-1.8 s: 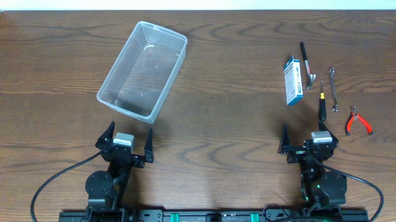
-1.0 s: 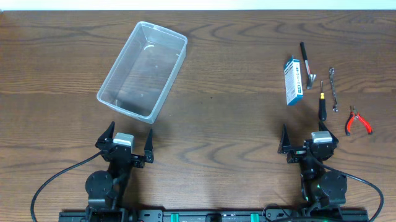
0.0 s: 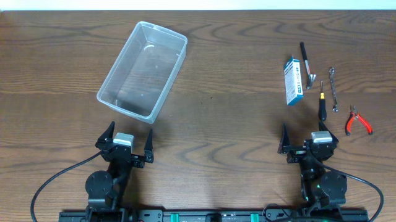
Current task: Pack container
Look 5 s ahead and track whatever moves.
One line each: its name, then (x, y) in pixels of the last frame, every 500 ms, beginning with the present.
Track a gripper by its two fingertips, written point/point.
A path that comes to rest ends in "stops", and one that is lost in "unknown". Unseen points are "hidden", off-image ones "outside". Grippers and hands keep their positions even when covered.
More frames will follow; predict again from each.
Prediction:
robot's left gripper: (119, 123)/(151, 130) (117, 121)/(150, 127) (94, 48)/(135, 53) (100, 43)/(138, 45) (106, 50)/(142, 59) (117, 58)/(147, 70) (117, 61)/(145, 74) (113, 65)/(143, 71) (106, 72)/(136, 65) (106, 77)/(136, 70) (106, 79)/(136, 72)
robot's right gripper: (283, 124)/(318, 121) (291, 118)/(328, 117) (286, 26)/(328, 15) outside (217, 3)/outside (187, 44)/(204, 27) (183, 53)/(196, 41) (175, 65)/(188, 57) (172, 61)/(185, 54) (172, 48)/(188, 47) (179, 59)/(186, 59)

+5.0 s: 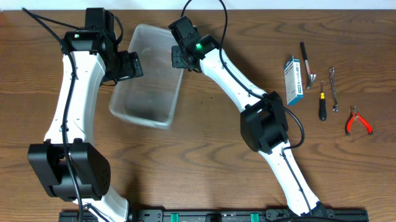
clear plastic container: (149, 76) (163, 84) (163, 84) (163, 84) (164, 85) (164, 86) (158, 85) (154, 84) (153, 84) (155, 84) (161, 84)
robot's left gripper: (106, 79)/(136, 72) (114, 84)/(144, 76) (137, 94)/(166, 88) (143, 111)/(170, 99) (154, 119)/(155, 119) (148, 120)/(149, 120) (129, 109)/(129, 109) (127, 99)/(128, 99) (127, 99)/(128, 99) (127, 99)/(128, 99) (121, 97)/(122, 97)
robot's right gripper: (179, 59)/(186, 59) (189, 57)/(197, 57) (192, 38)/(201, 36) (196, 39)/(205, 36) (198, 40)/(209, 36) (201, 36)/(212, 31) (202, 37)/(213, 32) (184, 45)/(184, 45) (172, 57)/(172, 57) (177, 68)/(177, 68) (192, 73)/(192, 73)

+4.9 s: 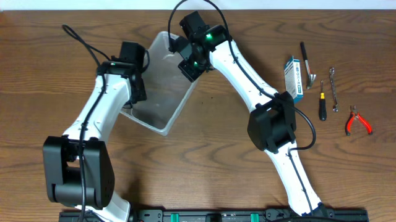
clear plastic container: (161, 83) (164, 85) (165, 85) (167, 85) (168, 86) (176, 87) (184, 87) (193, 85) (203, 83) stops
robot's left gripper: (124, 97)/(125, 97) (119, 94)/(120, 93) (126, 86)/(127, 86) (130, 84)/(131, 84) (131, 84)/(131, 84) (131, 82)/(132, 82) (136, 80)/(137, 79) (147, 77)/(148, 77) (144, 61)/(151, 59) (147, 85)/(147, 85) (149, 101)/(150, 101)
robot's right gripper: (188, 73)/(188, 73) (208, 68)/(208, 68) (212, 65)/(212, 65) (199, 66)/(199, 66) (204, 77)/(204, 77) (221, 85)/(221, 85) (229, 84)/(229, 84) (246, 80)/(246, 80) (241, 79)/(248, 77) (234, 75)/(239, 73) (234, 71)/(235, 70)

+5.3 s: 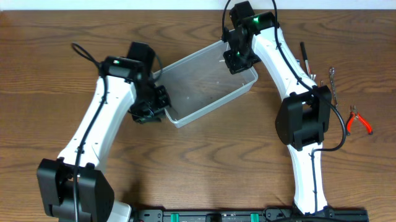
clear plastic container: (203, 83) (203, 83) (203, 83) (202, 80) (202, 77) (203, 73) stops
robot's left gripper: (165, 117)/(165, 117) (187, 129)/(188, 129) (187, 135)/(188, 135) (182, 124)/(182, 124) (182, 123)/(183, 123) (165, 108)/(166, 108) (156, 100)/(156, 100) (148, 87)/(150, 86) (145, 85)/(149, 83) stops
robot's right gripper: (234, 69)/(234, 69) (231, 66)/(231, 66) (227, 68)/(227, 68) (228, 71)/(228, 71) (228, 72)/(228, 72) (228, 72)/(228, 72) (223, 63)/(231, 59) (229, 61)/(229, 61) (229, 68)/(229, 68) (230, 75)/(230, 75) (234, 84)/(234, 84)

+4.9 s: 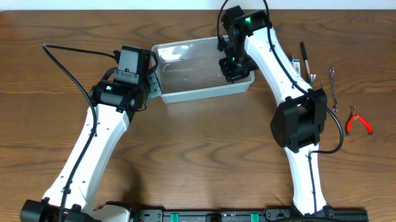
clear plastic container: (204, 70) (205, 74) (207, 76) (207, 77) (206, 78) stops
robot's left gripper: (143, 85)/(149, 83) (143, 85)/(149, 83) (143, 85)/(149, 83) (142, 88)/(149, 86) (160, 88)/(161, 87) (172, 94)/(173, 94) (169, 82)/(180, 82) (155, 56)/(183, 57) (147, 61)/(179, 61) stops
robot's right gripper: (232, 82)/(232, 82) (231, 92)/(231, 92) (225, 94)/(229, 92) (231, 51)/(252, 43) (297, 30)/(316, 29) (297, 49)/(313, 49) (293, 50)/(316, 49) (297, 51)/(322, 50) (289, 66)/(310, 65) (286, 79)/(303, 78) (290, 84)/(294, 83)

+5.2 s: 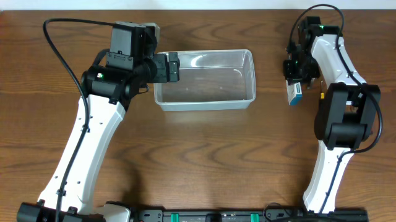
blue and white box: (293, 81) (274, 54) (235, 39) (209, 74) (210, 91) (211, 96) (209, 101) (208, 100) (208, 95) stops
robot's left gripper: (146, 62)/(178, 62) (127, 54)/(161, 54) (89, 52)/(125, 46) (68, 56)/(104, 46) stops
robot's right gripper: (290, 83)/(294, 83) (279, 42)/(283, 41) (220, 44)/(222, 40) (209, 83)/(210, 79) (210, 91)/(210, 87) (212, 98)/(212, 94) (210, 107)/(213, 86) (209, 101)/(214, 79) (211, 92)/(221, 71) (242, 60)/(266, 44) (310, 66)/(337, 64)

